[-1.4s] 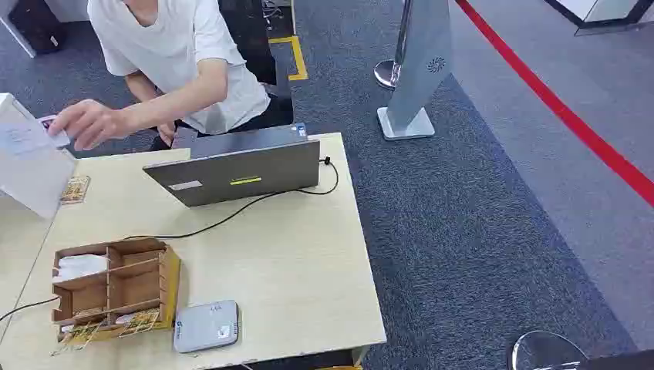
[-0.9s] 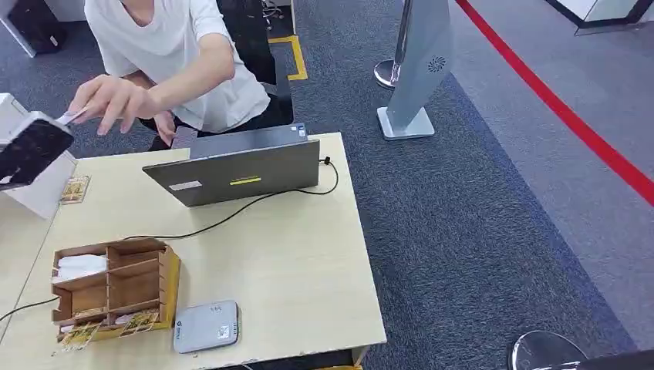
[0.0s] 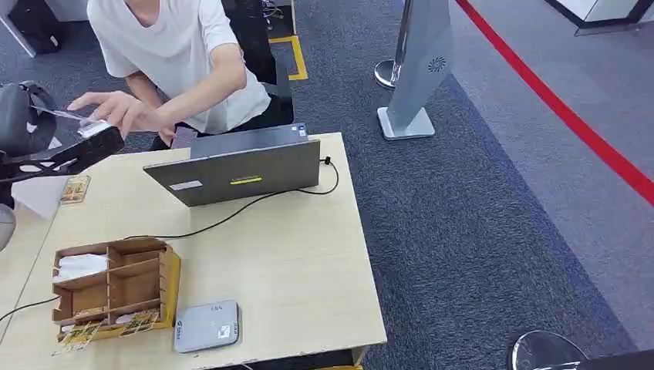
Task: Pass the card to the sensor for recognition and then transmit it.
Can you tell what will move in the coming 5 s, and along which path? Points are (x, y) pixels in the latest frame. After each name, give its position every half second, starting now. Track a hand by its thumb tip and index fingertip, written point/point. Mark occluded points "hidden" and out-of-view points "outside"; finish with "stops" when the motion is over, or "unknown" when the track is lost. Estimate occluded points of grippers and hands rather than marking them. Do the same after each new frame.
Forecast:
white ID card: (63, 114) (102, 170) (141, 226) (175, 277) (188, 294) (197, 312) (196, 321) (194, 320) (164, 283) (90, 206) (43, 141)
black smartphone: (182, 138) (178, 138) (175, 137) stops
robot hand: (49, 119)/(49, 102) (88, 172)/(90, 157) (128, 226)/(132, 212) (163, 274)/(169, 261) (177, 290)/(183, 278) (186, 306)/(192, 295) (186, 316)/(192, 305) (185, 315)/(191, 305) (154, 277)/(157, 268) (78, 199)/(73, 192) (23, 140)/(6, 128)
human hand on the left: (173, 135)/(170, 144) (172, 133)/(166, 142) (172, 132)/(162, 140) (171, 132)/(159, 139) stops
human hand on the right: (92, 119)/(68, 108) (154, 123)/(141, 118) (217, 127)/(214, 127) (268, 130)/(274, 135) (270, 130)/(276, 136) (254, 129)/(261, 135) (211, 126)/(218, 131) (178, 127)/(188, 133) (152, 131)/(161, 144) (101, 128)/(100, 153) (70, 123)/(62, 156)

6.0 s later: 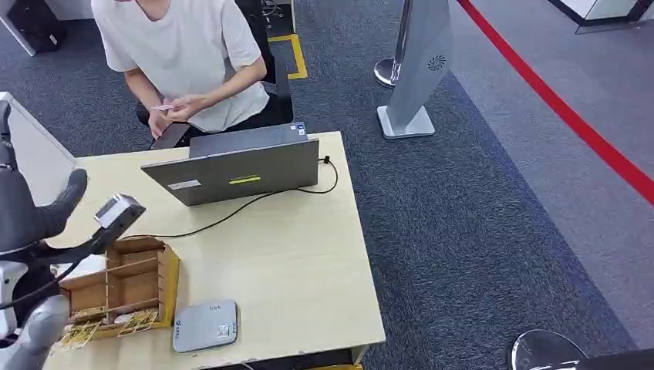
white ID card: (165, 107) (193, 113) (196, 117) hidden hidden hidden (201, 117) (182, 140) (163, 162) (153, 176) (154, 176)
robot hand: (81, 174)/(5, 103) (149, 284)/(118, 220) (179, 352)/(164, 283) (172, 366)/(161, 296) (165, 364)/(145, 298) (152, 358)/(126, 295) (138, 347)/(103, 292) (141, 342)/(115, 298) (145, 336)/(126, 303) (142, 334)/(138, 314) (137, 336)/(145, 323)
human hand on the right: (168, 105)/(167, 116) (191, 113)/(194, 121) (195, 115)/(197, 122) (240, 124)/(245, 131) (246, 128)/(254, 132) (229, 124)/(235, 129) (199, 110)/(193, 124) (180, 131)/(174, 141) (160, 151)/(154, 158) (150, 165)/(144, 172) (153, 167)/(147, 178)

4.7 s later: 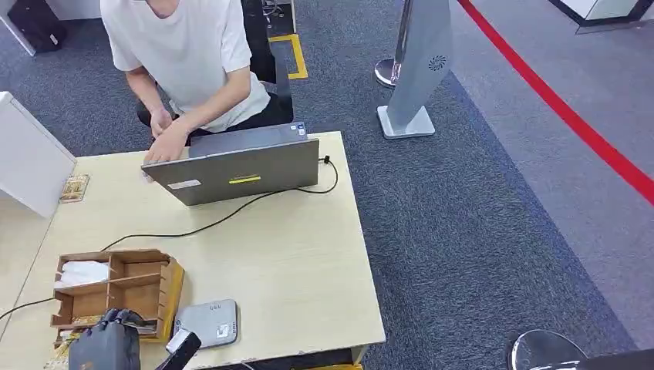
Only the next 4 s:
yellow patterned card: (137, 327) (137, 328) (136, 324) (104, 277) (72, 230) hidden hidden (33, 144) (125, 162)
robot hand: (137, 335)/(144, 322) (137, 336)/(146, 324) (136, 332)/(149, 321) (98, 283)/(114, 271) (59, 233)/(79, 222) outside outside outside outside
human hand on the right: (152, 167)/(146, 177) (153, 168)/(148, 179) (154, 167)/(149, 177) (121, 154)/(121, 178) (87, 142)/(92, 180) (0, 147)/(2, 162) (6, 142)/(4, 149) (39, 145)/(39, 154) (112, 159)/(103, 176)

